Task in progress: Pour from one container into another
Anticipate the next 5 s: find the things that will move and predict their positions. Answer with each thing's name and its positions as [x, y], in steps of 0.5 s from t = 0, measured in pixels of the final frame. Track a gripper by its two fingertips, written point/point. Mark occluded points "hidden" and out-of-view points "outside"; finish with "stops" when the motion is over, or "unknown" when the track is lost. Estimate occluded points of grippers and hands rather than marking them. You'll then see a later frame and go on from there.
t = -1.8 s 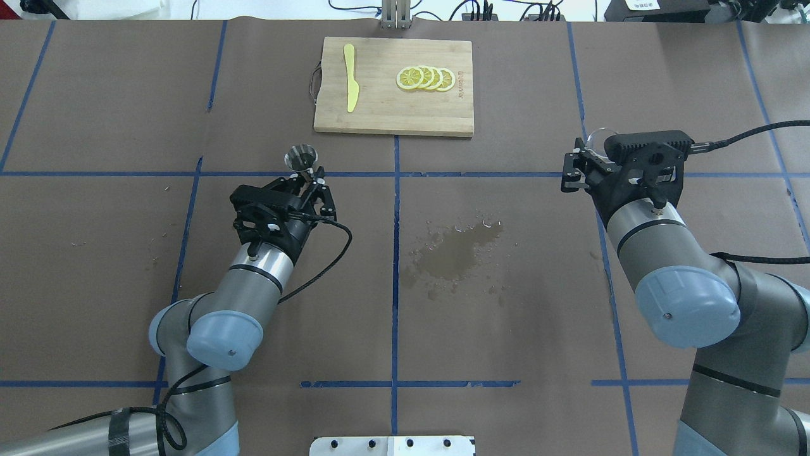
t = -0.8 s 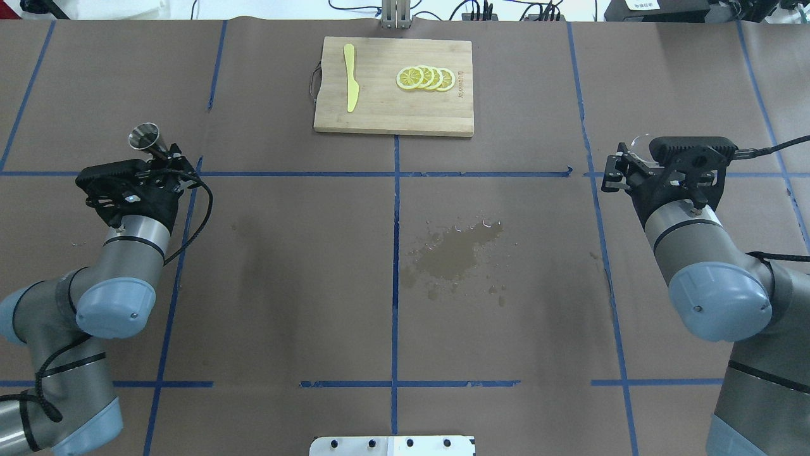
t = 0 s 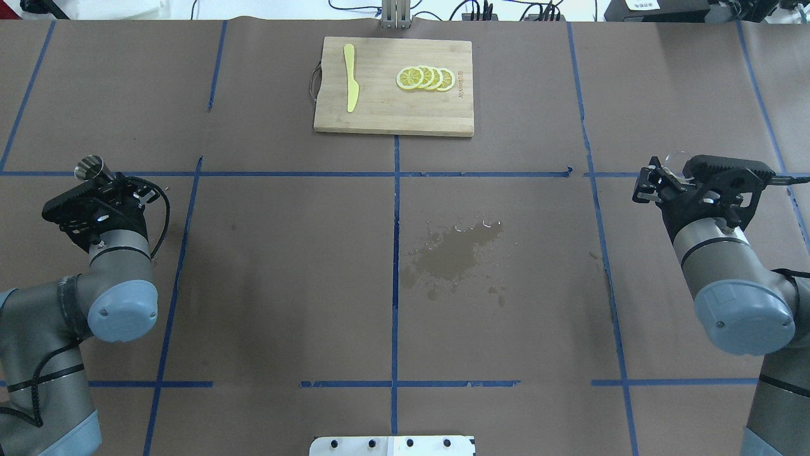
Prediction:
steel jigger: [110, 181] [120, 199] [129, 211] [134, 215] [135, 217] [135, 217] [135, 217] [135, 217] [135, 217] [135, 217] hidden
small clear glass: [670, 171] [674, 182] [677, 190] [676, 191] [675, 192] [669, 198] [662, 210] [657, 226] [650, 245] [644, 261] [642, 270]
robot's left gripper: [110, 181]/[121, 176] [117, 196]/[127, 191] [128, 210]/[138, 204] [130, 213]/[140, 207] [122, 220]/[154, 202] [115, 227]/[161, 202] [121, 263]/[170, 238] [127, 284]/[178, 259] [125, 274]/[180, 251] [110, 247]/[173, 232] [98, 222]/[165, 211]
robot's right gripper: [654, 162]/[685, 165] [661, 173]/[691, 178] [656, 179]/[684, 185] [655, 180]/[684, 186] [655, 181]/[683, 186] [649, 186]/[678, 191] [642, 197]/[670, 202] [640, 213]/[666, 218] [632, 231]/[658, 236] [628, 246]/[653, 250] [625, 254]/[651, 257]

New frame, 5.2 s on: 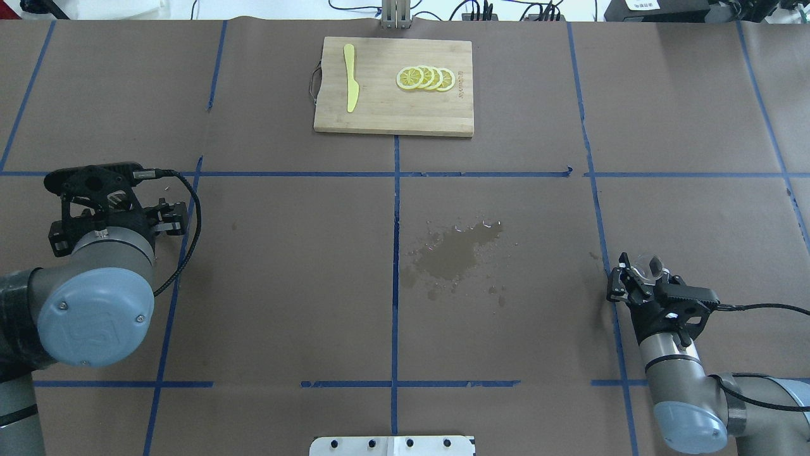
robot's left gripper: [92, 214]/[161, 204] [74, 193]/[147, 185] [78, 184]/[151, 178] [80, 180]/[154, 175] [62, 163]/[139, 167] [54, 130]/[130, 151] [14, 60]/[83, 98] outside outside outside outside
robot's right gripper: [624, 255]/[650, 258] [611, 258]/[659, 264] [608, 270]/[657, 275] [627, 292]/[677, 296] [634, 326]/[687, 329] [660, 311]/[715, 311] [724, 270]/[777, 266] [792, 236]/outside outside outside outside

